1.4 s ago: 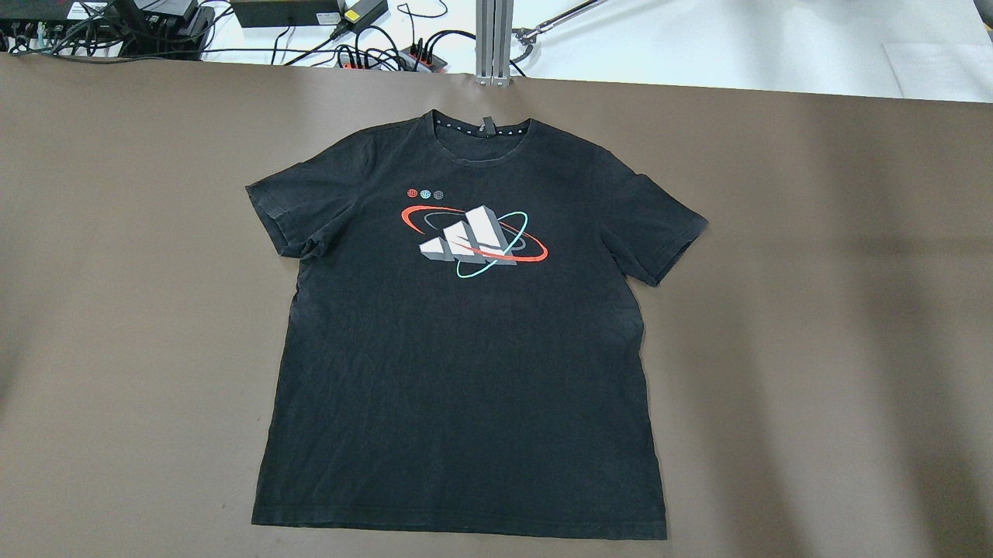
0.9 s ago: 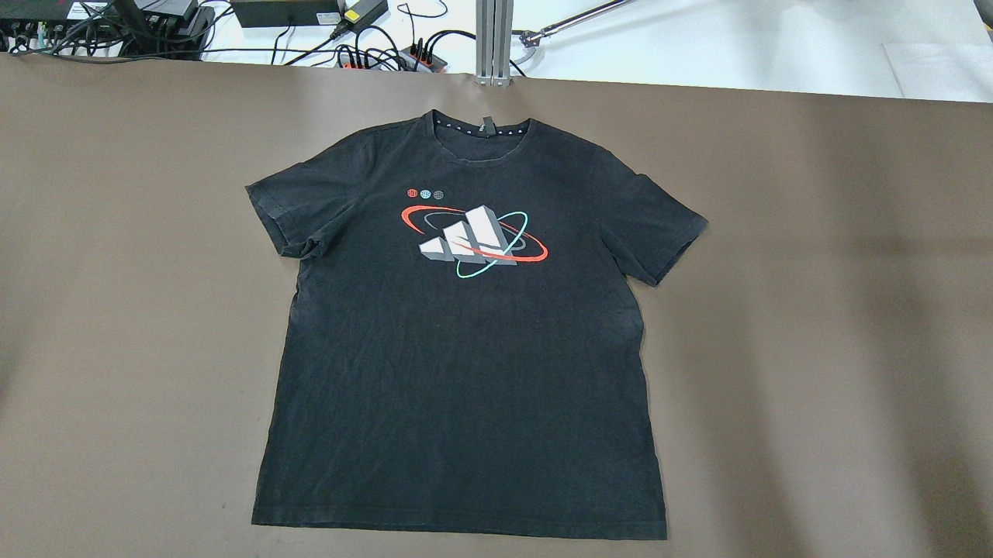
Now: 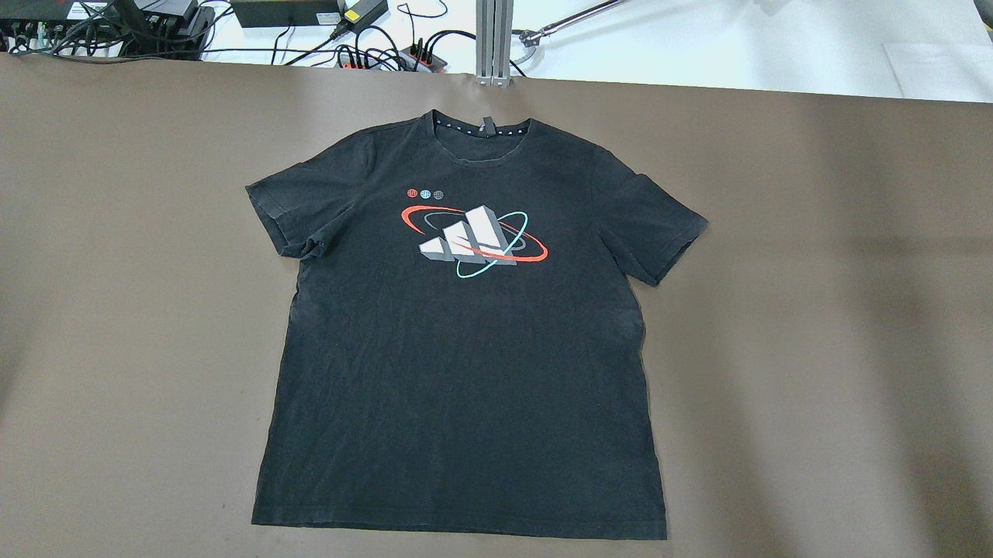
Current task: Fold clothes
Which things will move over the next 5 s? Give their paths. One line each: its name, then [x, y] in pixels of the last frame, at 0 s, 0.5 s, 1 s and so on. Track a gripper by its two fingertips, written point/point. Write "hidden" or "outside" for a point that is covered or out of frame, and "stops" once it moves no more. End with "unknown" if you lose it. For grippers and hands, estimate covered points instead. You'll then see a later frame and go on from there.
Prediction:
robot's left gripper: outside outside outside outside outside/[41, 125] [188, 143]/[231, 153] [240, 163]/[282, 169] [245, 174]/[278, 179] [245, 174]/[275, 181] [255, 179]/[265, 181] [245, 181]/[262, 185]
robot's right gripper: outside outside outside outside [838, 184]/[901, 165] [762, 184]/[818, 179] [749, 187]/[803, 185] [743, 192]/[796, 190] [738, 197]/[791, 195] stops

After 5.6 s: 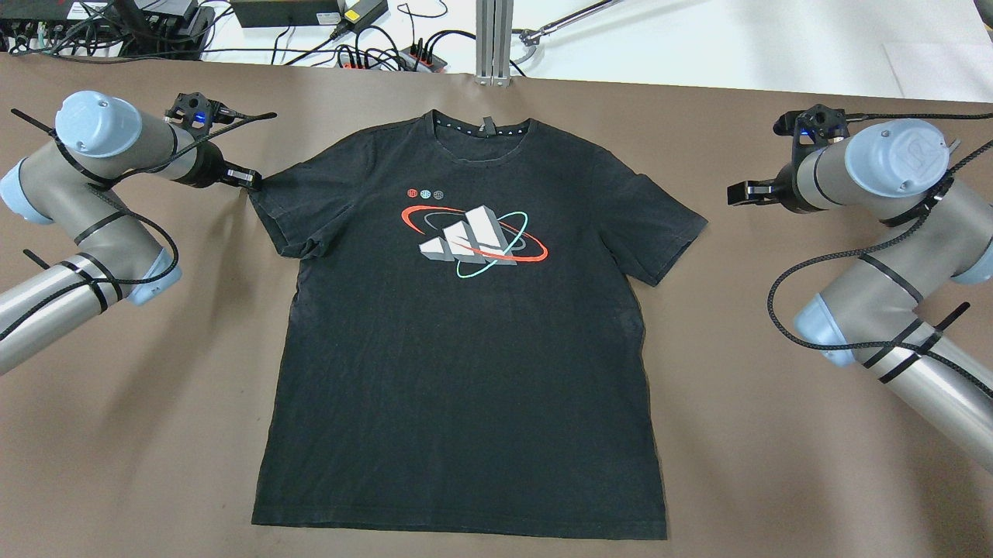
robot's left gripper: [246, 182]/[262, 187] [247, 182]/[262, 186] [247, 182]/[262, 187] [253, 190]/[268, 194] [260, 191]/[269, 194] [270, 181]/[272, 181] [329, 165]/[331, 165] [420, 205]/[422, 205] [439, 223]/[444, 223] [429, 209]/[471, 206] [424, 213]/[472, 209]
robot's right gripper: [737, 200]/[790, 198] [735, 203]/[788, 201] [735, 204]/[788, 201] [735, 205]/[788, 202] [735, 205]/[788, 202] [735, 205]/[787, 203] [733, 206]/[786, 204] [731, 208]/[783, 207] [729, 212]/[782, 210] [723, 209]/[773, 212] [704, 206]/[749, 213]

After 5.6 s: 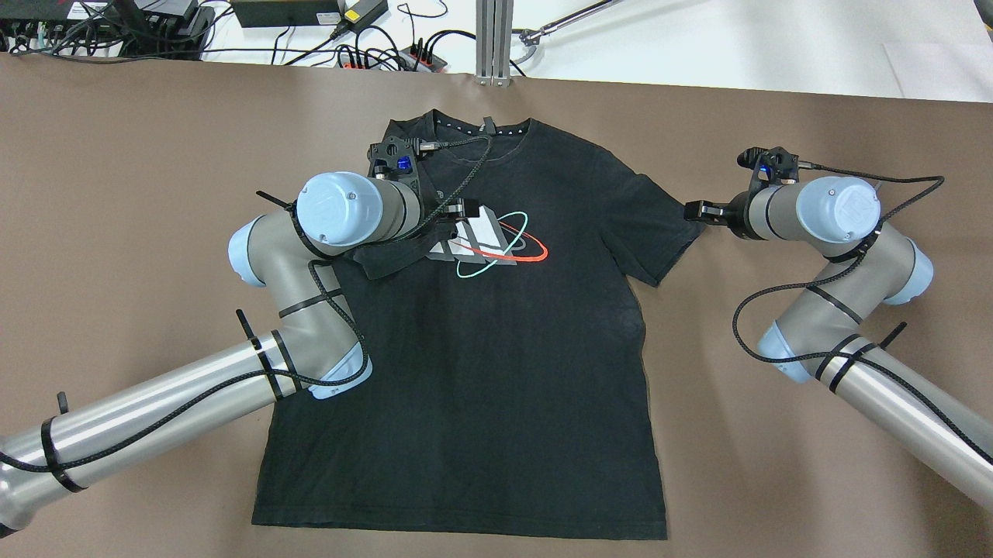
robot's left gripper: [423, 216]/[470, 212] [420, 217]/[468, 213] [419, 217]/[467, 213] [412, 204]/[459, 200] [365, 183]/[412, 182] [352, 176]/[399, 177] [352, 175]/[399, 176] [351, 177]/[399, 175] [318, 270]/[363, 254] [285, 410]/[331, 388] [257, 500]/[302, 480]
robot's right gripper: [689, 216]/[726, 223] [691, 221]/[713, 225] [697, 219]/[698, 219] [673, 192]/[674, 192] [588, 166]/[588, 166] [516, 194]/[517, 194] [510, 207]/[529, 213] [509, 220]/[561, 233] [526, 310]/[576, 333] [560, 408]/[608, 437] [605, 480]/[649, 508]

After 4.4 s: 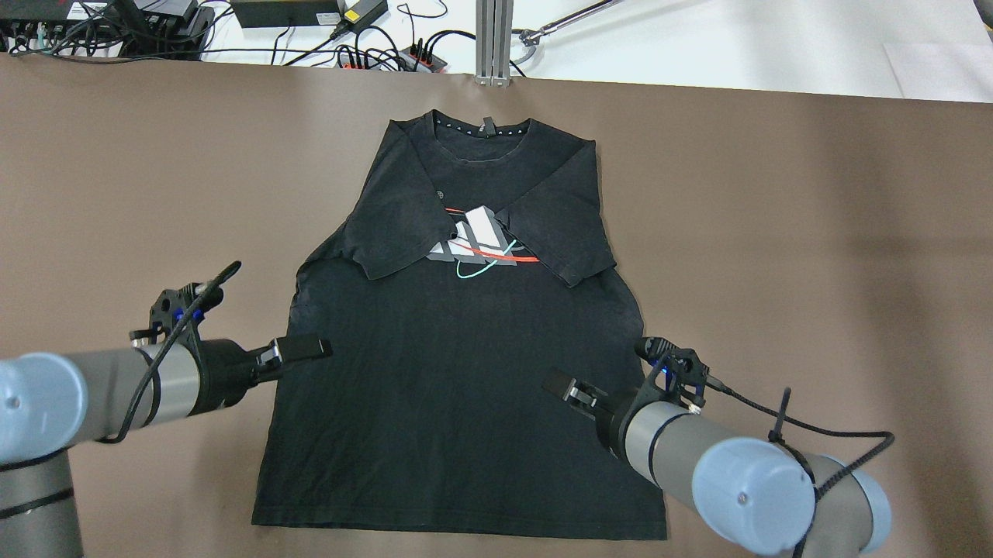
robot's left gripper: [285, 379]/[330, 358] [266, 489]/[312, 468] [243, 512]/[289, 493] [241, 514]/[286, 496] [262, 524]/[282, 517] [258, 526]/[279, 519] [258, 524]/[277, 518] [268, 509]/[269, 509] [270, 501]/[272, 501] stops
robot's right gripper: [554, 386]/[603, 414] [594, 471]/[639, 499] [616, 486]/[658, 515] [616, 487]/[659, 515] [617, 487]/[660, 515] [617, 488]/[660, 515] [617, 488]/[660, 515] [617, 488]/[660, 515] [640, 492]/[684, 518] [657, 505]/[693, 525] [651, 518]/[673, 531]

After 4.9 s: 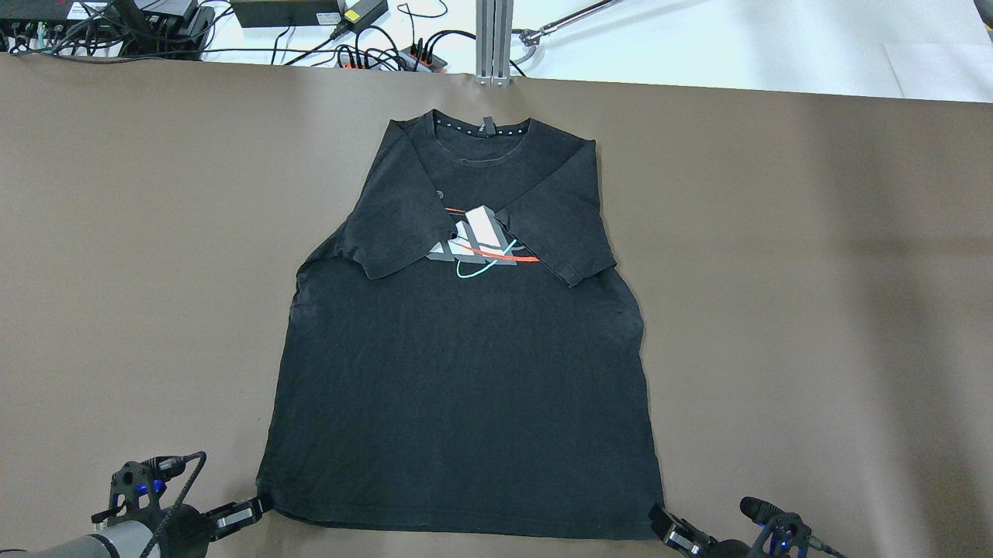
black printed T-shirt: [469, 344] [469, 344] [469, 344] [469, 343] [472, 318] [471, 311] [454, 367] [437, 416] [438, 413] [444, 384] [437, 351]
robot's left gripper: [269, 501]/[270, 500] [269, 500]/[270, 500] [272, 500]/[273, 499] [275, 463]/[277, 463] [289, 355]/[291, 354] [267, 344]/[269, 343] [220, 556]/[222, 556] [216, 521]/[218, 521] [245, 382]/[247, 381] [235, 296]/[237, 295] [250, 250]/[252, 249]
robot's right gripper: [652, 515]/[676, 529] [651, 522]/[670, 533] [657, 525]/[658, 526] [629, 473]/[630, 473] [632, 368]/[633, 368] [638, 404]/[639, 405] outside outside [646, 455]/[648, 455] [664, 350]/[666, 351] [653, 311]/[654, 311]

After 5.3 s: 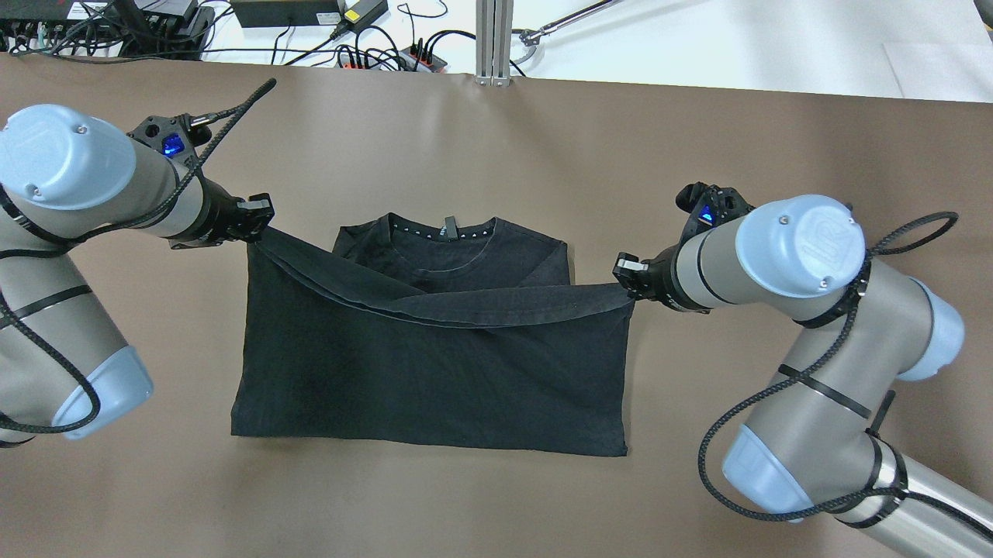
robot's left gripper: [255, 235]/[257, 234] [275, 224]/[277, 224] [280, 216]/[283, 216] [232, 219]/[278, 217] [193, 282]/[244, 285] [210, 348]/[257, 354] [225, 377]/[270, 383] [234, 388]/[271, 394] [249, 394]/[264, 396] [251, 380]/[253, 380] [248, 283]/[250, 284]
robot's right gripper: [634, 291]/[635, 292] [617, 269]/[618, 269] [613, 266]/[621, 269] [598, 245]/[647, 260] [598, 249]/[650, 264] [597, 256]/[649, 271] stops

